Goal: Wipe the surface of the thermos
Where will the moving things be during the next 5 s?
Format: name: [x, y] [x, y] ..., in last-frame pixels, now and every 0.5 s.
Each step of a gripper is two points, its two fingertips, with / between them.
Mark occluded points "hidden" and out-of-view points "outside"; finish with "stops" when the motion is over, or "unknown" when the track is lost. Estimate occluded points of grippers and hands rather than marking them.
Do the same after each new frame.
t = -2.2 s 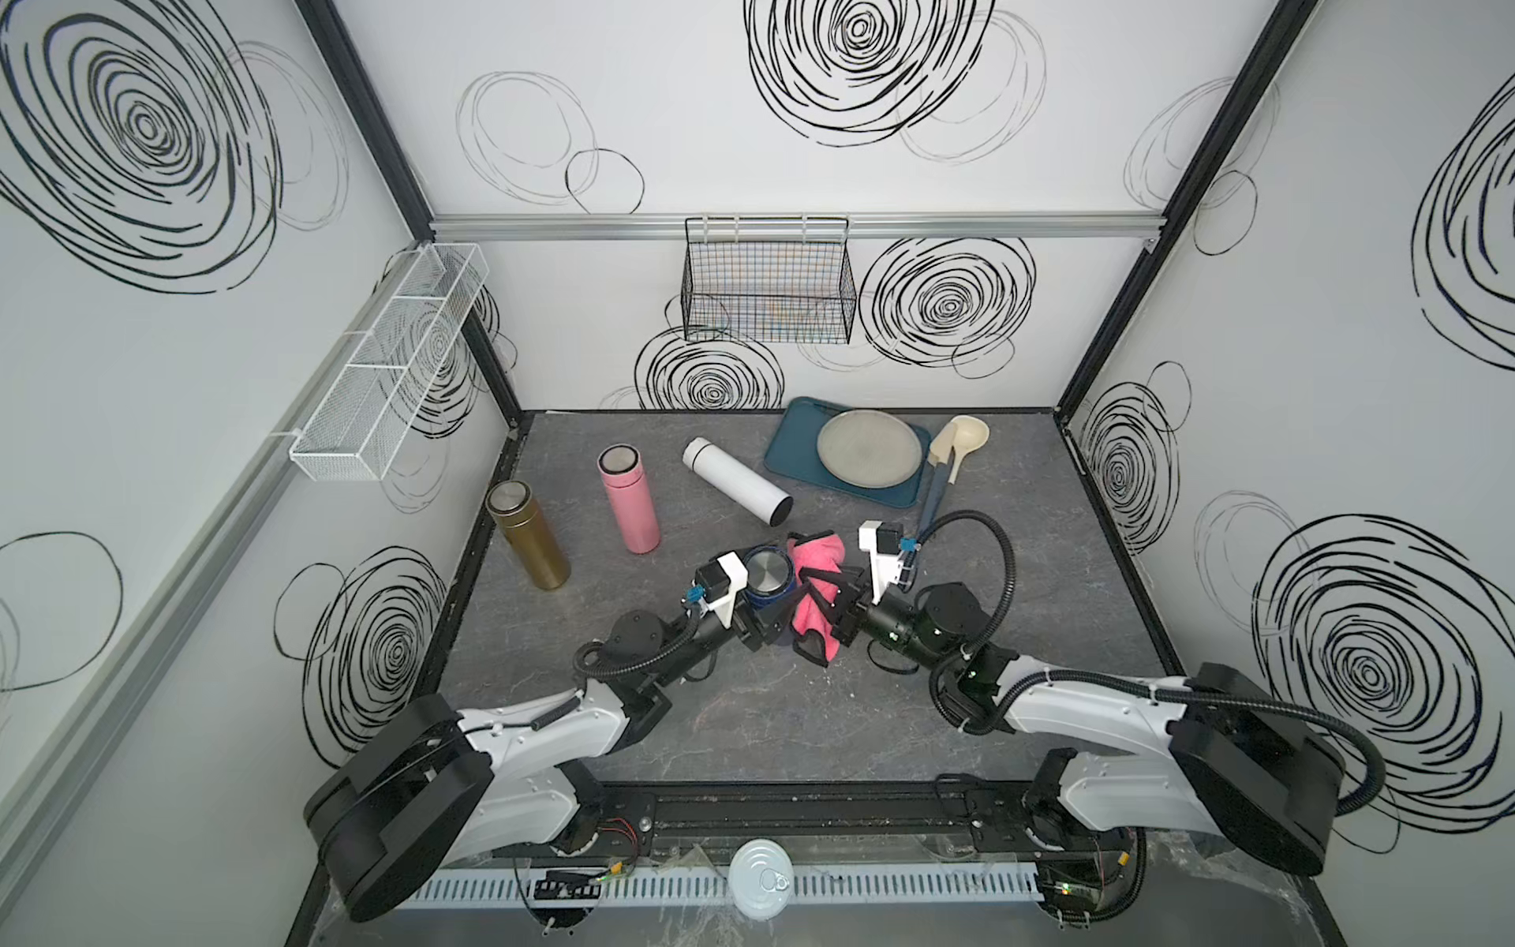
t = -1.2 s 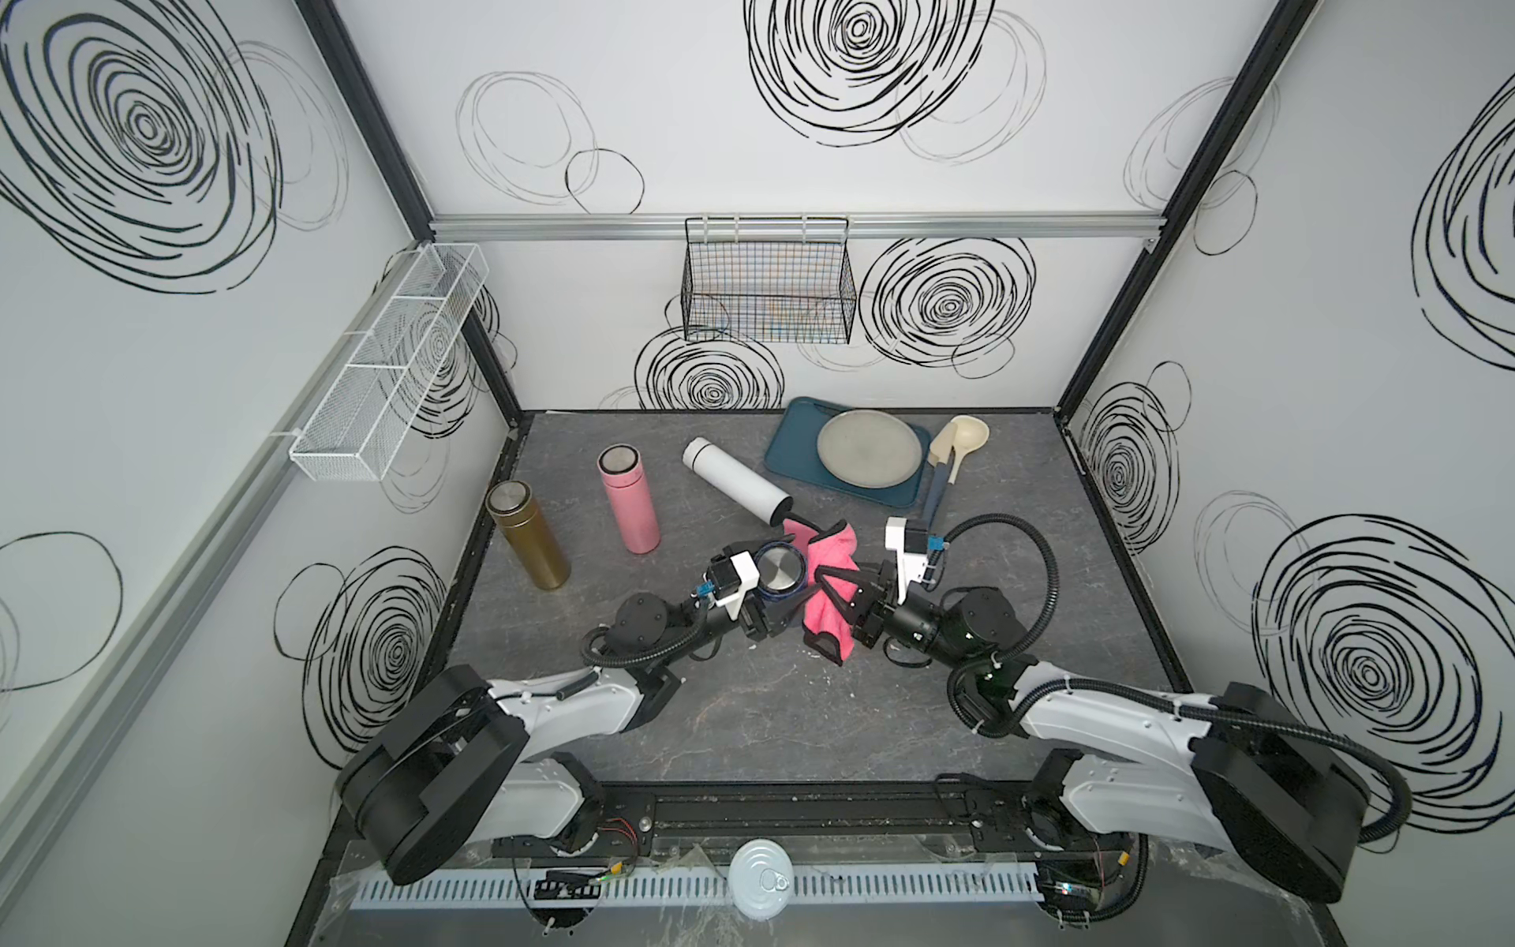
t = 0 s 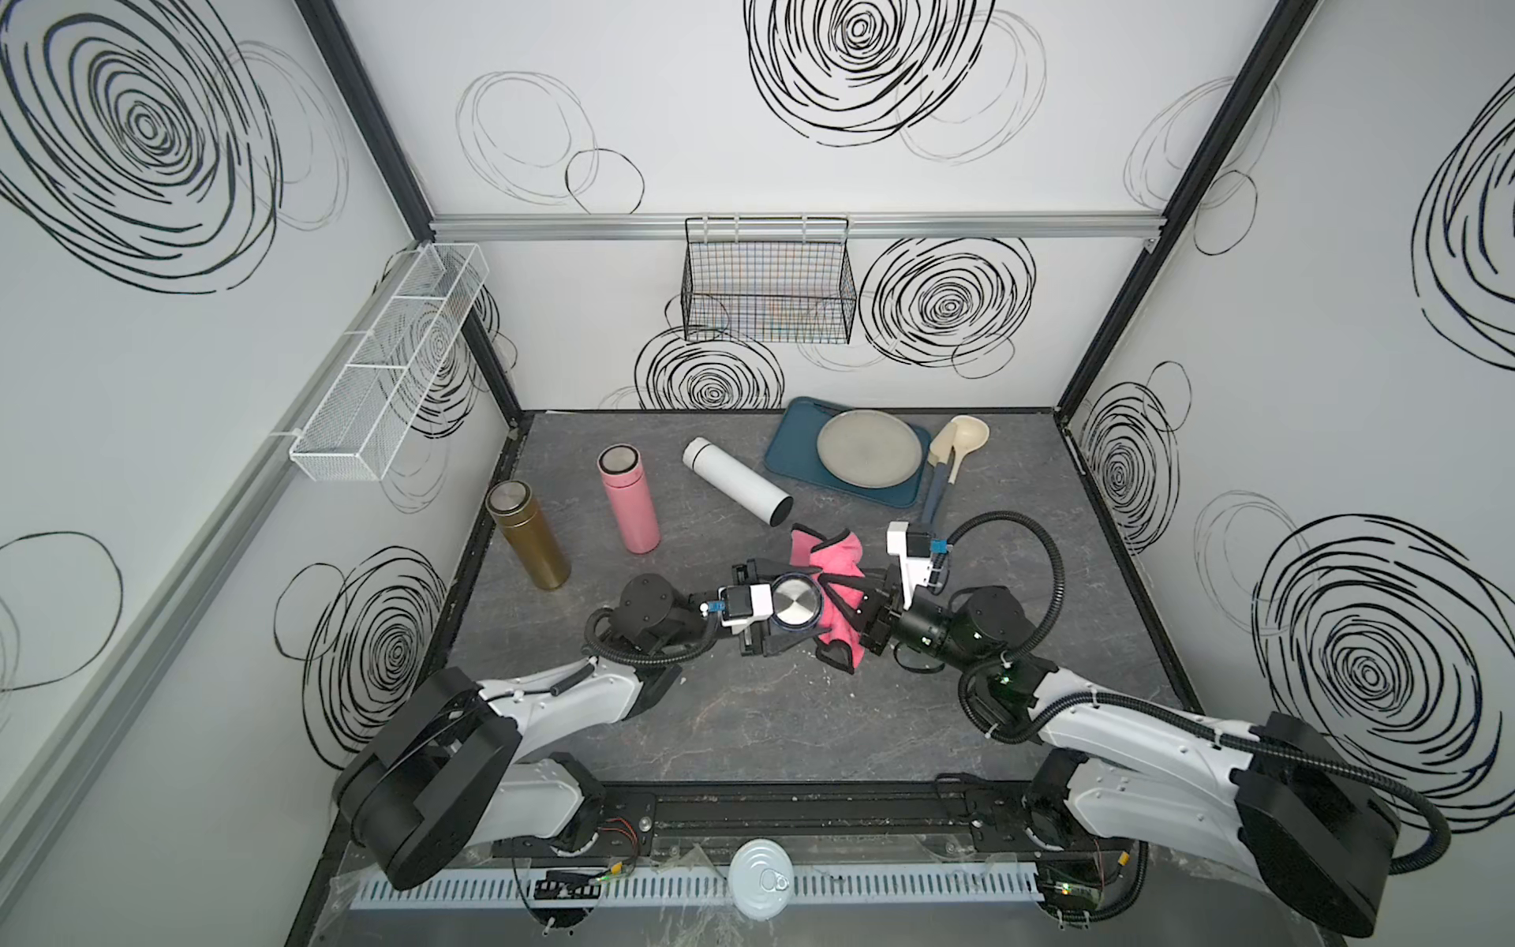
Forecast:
blue thermos: [793, 608] [795, 611] [788, 616] [788, 622] [791, 634] [791, 638] [790, 642] [785, 644] stops
pink cloth: [836, 594] [829, 608] [823, 593] [817, 588] [817, 607] [807, 593] [806, 590] [811, 601] stops
robot's left gripper: [821, 571]/[830, 626] [821, 573]/[829, 626] [811, 571]/[822, 625] [820, 588]/[825, 643] [828, 615]/[825, 669] [828, 623]/[823, 676] [830, 631]/[823, 683] [831, 637]/[820, 687] [829, 649]/[815, 697] [828, 657]/[811, 703] [828, 673]/[805, 714]
robot's right gripper: [815, 581]/[816, 578] [805, 589]/[807, 587] [801, 579]/[803, 576] [802, 580]/[803, 577] [800, 601]/[802, 600] [792, 599]/[794, 597] [784, 589]/[786, 586] [790, 591]/[792, 588] [791, 606]/[793, 604] [786, 603]/[787, 600] [777, 612]/[778, 608]

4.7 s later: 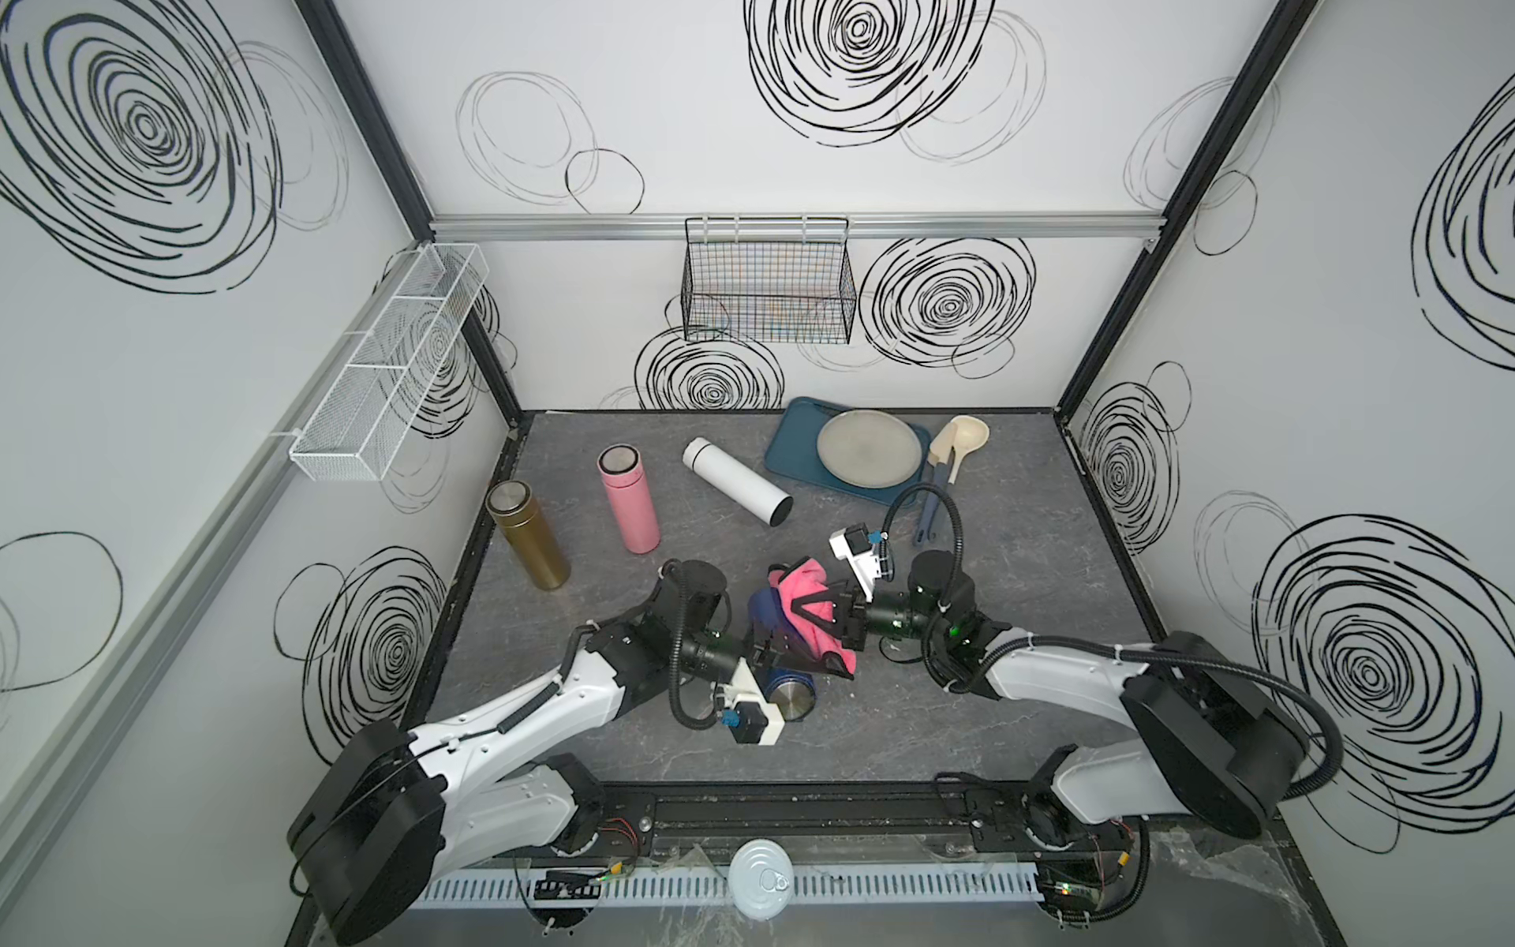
blue thermos: [781, 653] [779, 656] [778, 659] [778, 660] [784, 659] [791, 653] [805, 628] [807, 604] [804, 599] [796, 596] [781, 592]
pink cloth: [814, 611] [805, 613] [796, 616] [788, 616] [785, 609] [789, 602] [815, 591] [847, 604] [843, 611] [832, 618] [812, 613]
robot's left gripper: [825, 672]/[804, 714] [824, 680]/[800, 722] [824, 685]/[798, 725] [824, 692]/[797, 731] [822, 699]/[793, 738] [837, 663]/[826, 711] [830, 585]/[851, 639] [804, 526]/[845, 552] [787, 528]/[832, 536] [761, 516]/[807, 515] [738, 514]/[785, 506]
robot's right gripper: [790, 607]/[791, 605] [779, 614]/[780, 611] [762, 618]/[763, 614] [754, 623]/[753, 619] [758, 615]/[759, 612] [788, 602]/[790, 600] [809, 573]/[811, 570] [820, 580]/[823, 578] [828, 605]/[831, 603] [805, 616]/[807, 612] [781, 597]/[783, 593]

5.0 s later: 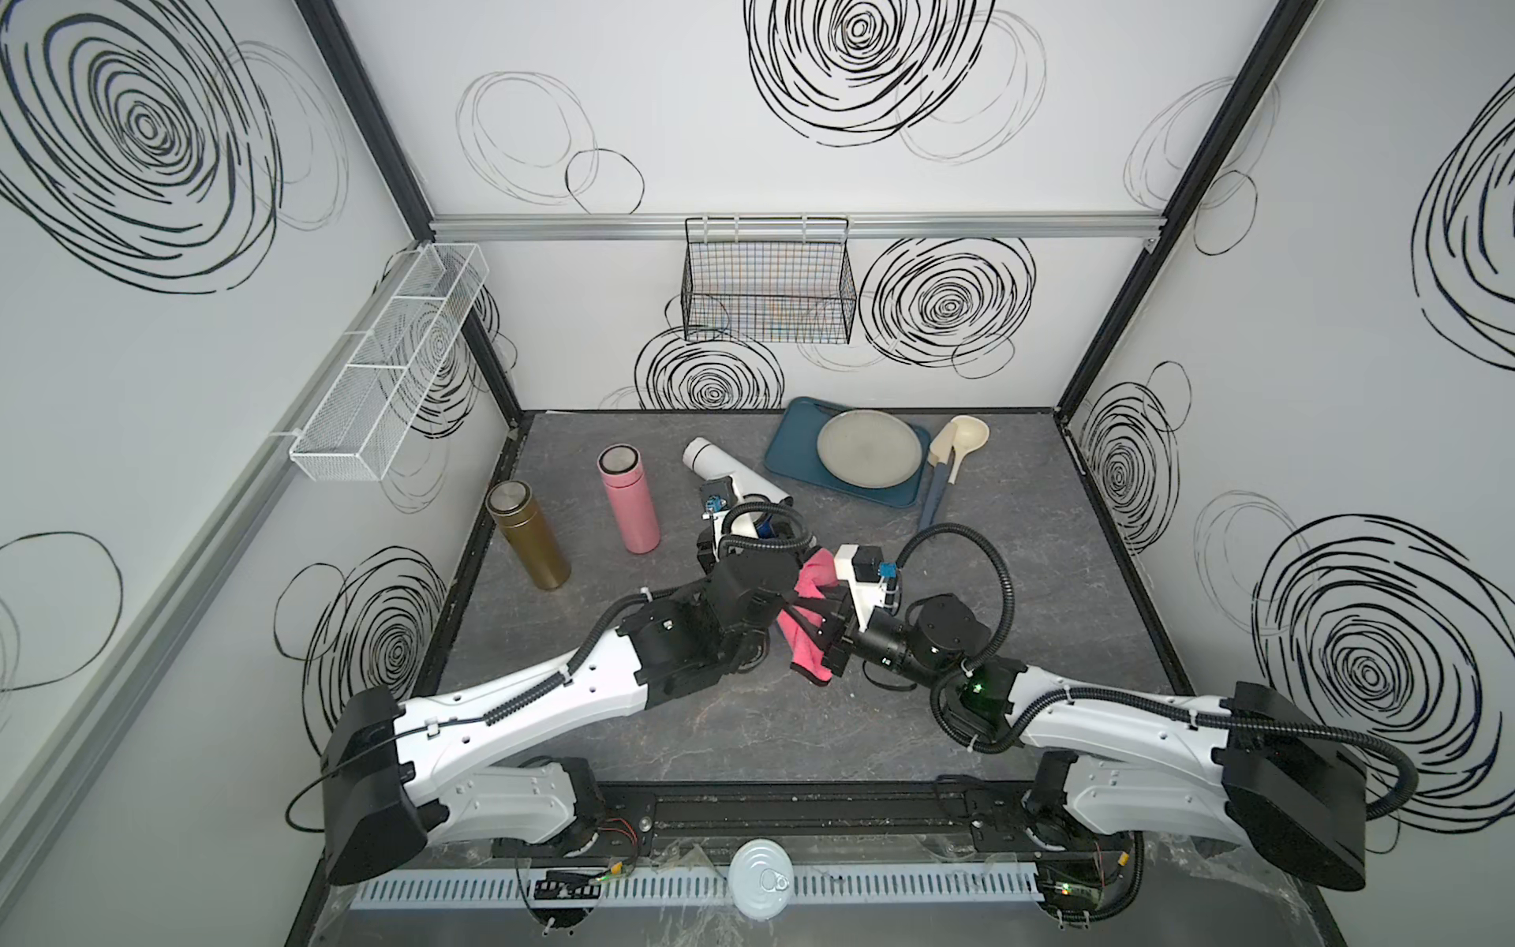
blue thermos: [781, 592] [784, 587] [790, 572] [799, 564] [802, 563] [808, 565] [810, 566] [810, 562] [802, 558] [792, 565] [783, 580]
pink cloth: [812, 613] [812, 646] [819, 645] [826, 638] [831, 625] [840, 621] [843, 621] [837, 616] [814, 625] [813, 622] [830, 609]
robot's left gripper: [738, 514]/[785, 506] [723, 522]/[768, 505] [721, 524]/[760, 497] [723, 526]/[756, 493] [730, 540]/[759, 506] [733, 545]/[761, 510] [732, 547]/[755, 510] [731, 547]/[752, 509] [736, 523]/[769, 492] [737, 507]/[779, 489] [757, 516]/[799, 524]
robot's right gripper: [781, 597]/[783, 593] [783, 627]/[786, 623] [778, 619]/[782, 615] [762, 583]/[766, 579] [764, 587]/[768, 583] [789, 592]/[793, 589] [768, 577]/[773, 574] [758, 571]/[762, 568] [789, 590]/[794, 587] [789, 609]/[793, 606] [803, 571]/[807, 568]

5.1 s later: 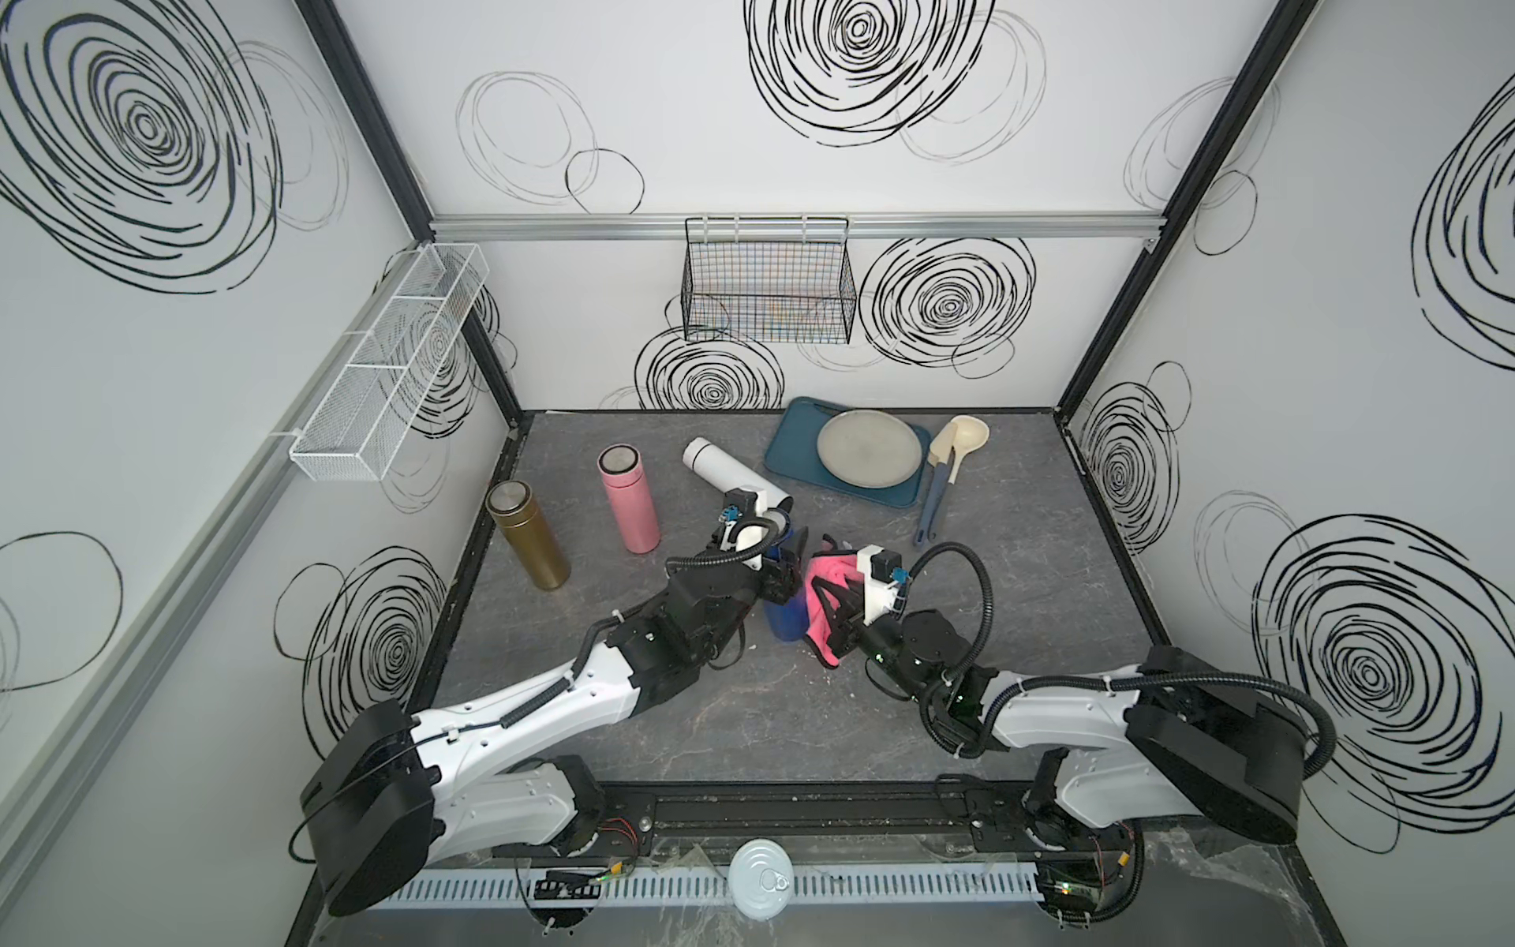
blue thermos: [781, 582] [795, 591] [804, 619] [798, 626] [788, 632] [776, 636] [769, 628] [764, 621] stops
pink cloth: [833, 606] [841, 595] [853, 607] [839, 603] [811, 610] [802, 616] [792, 612] [782, 606] stops
robot's left gripper: [764, 518]/[806, 530] [788, 540]/[824, 573] [805, 579]/[835, 619] [805, 581]/[834, 622] [798, 597]/[825, 638] [773, 590]/[804, 629] stops
robot's right gripper: [812, 581]/[816, 579] [813, 567]/[816, 565] [844, 567]/[847, 565] [811, 606]/[814, 602] [777, 605]/[780, 601] [772, 618]/[775, 612] [761, 622]/[762, 617] [755, 609]/[757, 604] stops

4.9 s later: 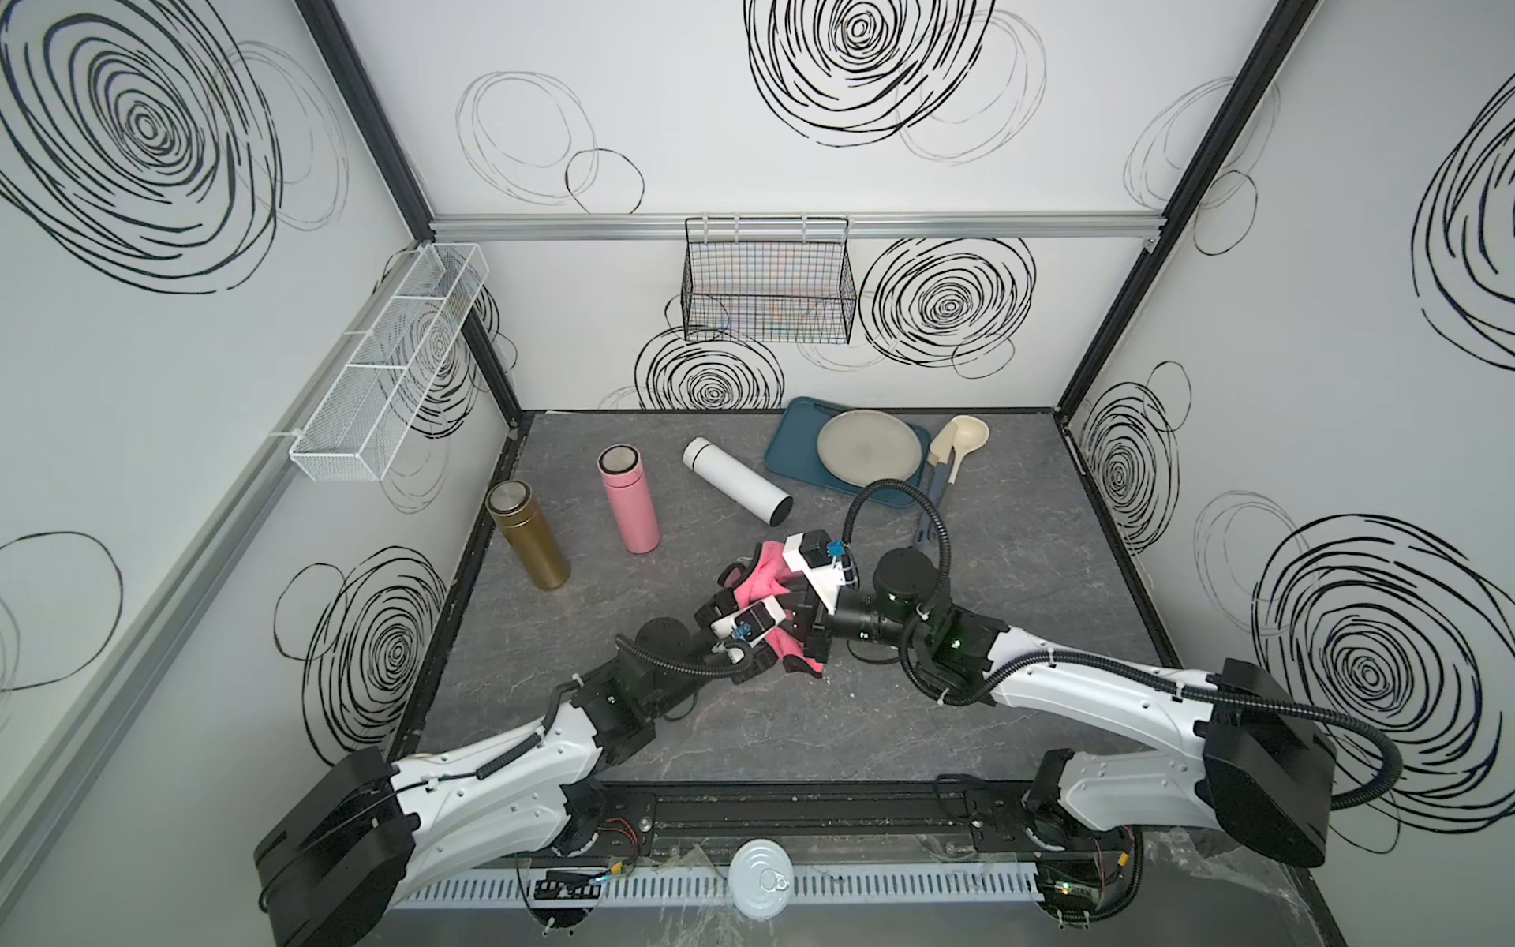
blue thermos: [760, 618] [760, 618] [760, 620] [757, 614] [752, 605] [748, 597] [738, 580] [735, 573] stops
pink cloth: [776, 604] [776, 604] [782, 600] [808, 598] [838, 597] [869, 597] [840, 615] [823, 626] [798, 644] stops
robot's left gripper: [771, 583]/[797, 624] [772, 583]/[798, 625] [772, 584]/[798, 625] [772, 584]/[798, 625] [772, 585]/[798, 626] [749, 544]/[787, 582] [693, 515]/[731, 533] [689, 516]/[723, 525] stops
robot's right gripper: [751, 604]/[753, 599] [751, 605]/[753, 600] [758, 601]/[760, 596] [754, 598]/[756, 593] [756, 595]/[758, 591] [849, 577]/[852, 575] [811, 610]/[814, 608] [784, 624]/[786, 621] stops

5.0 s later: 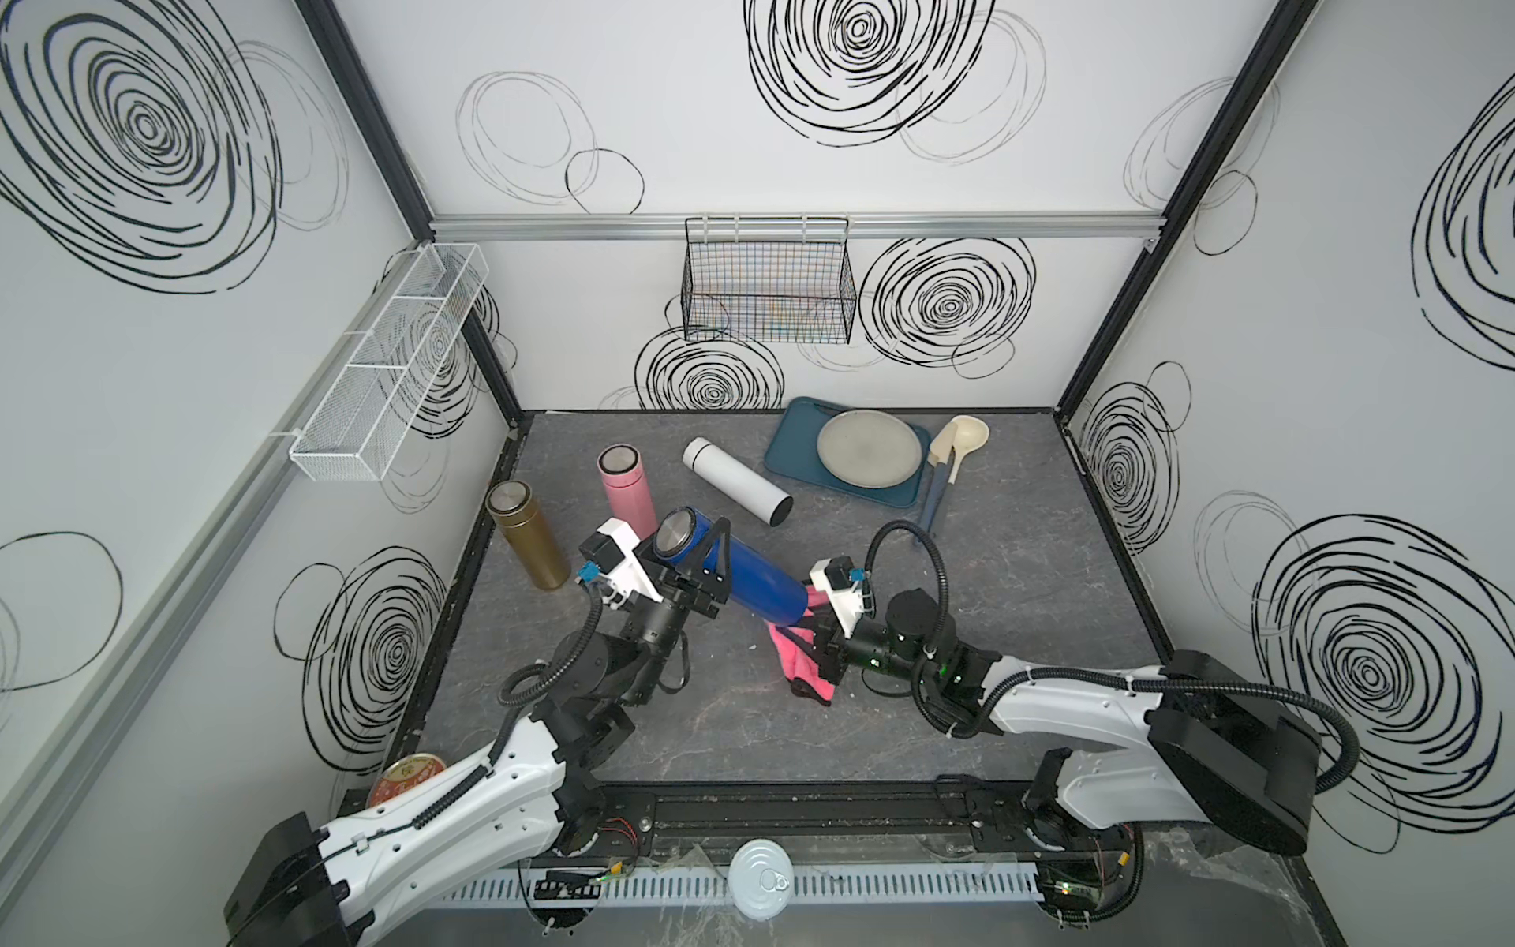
blue thermos: [734, 568] [736, 571] [734, 571] [731, 571] [728, 571] [697, 579] [627, 585] [589, 562] [589, 541] stops
pink cloth: [802, 644] [807, 637] [808, 636] [810, 634] [798, 645] [864, 599] [957, 583] [987, 594] stops
robot's left gripper: [692, 510]/[726, 519] [693, 511]/[727, 520] [691, 510]/[726, 519] [689, 509]/[723, 518] [687, 508]/[722, 517] [672, 512]/[713, 514] [575, 547]/[621, 533] [526, 526]/[568, 504] [540, 494]/[581, 476] [547, 494]/[587, 478] [522, 484]/[577, 457]
robot's right gripper: [776, 625]/[779, 622] [780, 623]/[782, 620] [781, 620]/[783, 617] [781, 620]/[783, 616] [779, 615]/[782, 611] [825, 583]/[828, 580] [986, 548]/[992, 549] [991, 567]/[996, 569] stops

